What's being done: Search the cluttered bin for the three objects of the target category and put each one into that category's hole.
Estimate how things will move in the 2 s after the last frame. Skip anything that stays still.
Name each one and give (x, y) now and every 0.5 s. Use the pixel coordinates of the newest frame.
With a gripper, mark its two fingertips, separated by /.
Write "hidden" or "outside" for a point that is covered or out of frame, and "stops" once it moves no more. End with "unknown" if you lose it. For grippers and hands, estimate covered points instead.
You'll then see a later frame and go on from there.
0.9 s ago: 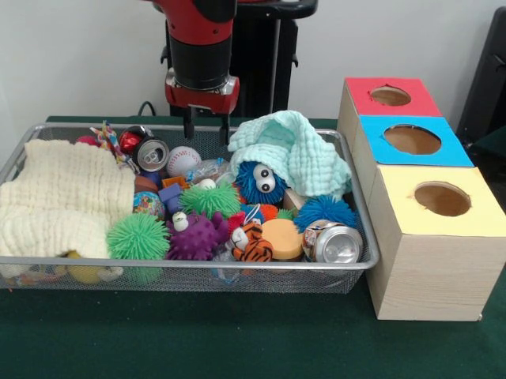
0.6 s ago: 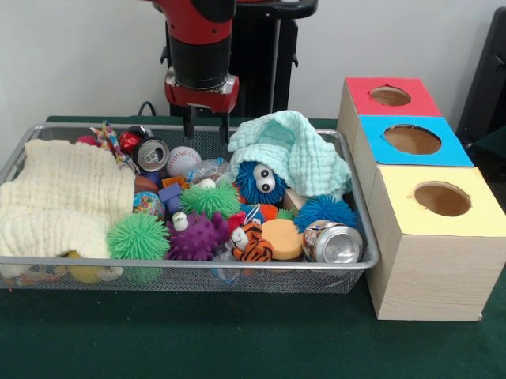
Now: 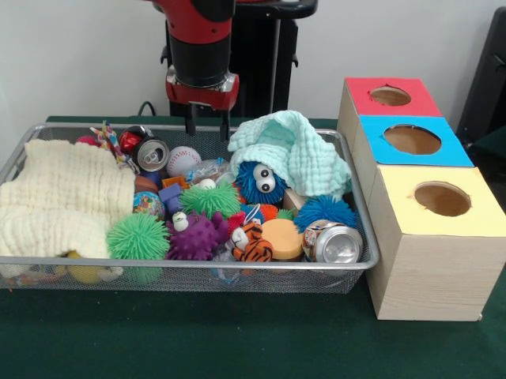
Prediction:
gripper: (216, 138)/(191, 135) (215, 140)/(190, 136) (207, 152)/(182, 148) (208, 161)/(181, 158) (209, 163)/(183, 159)

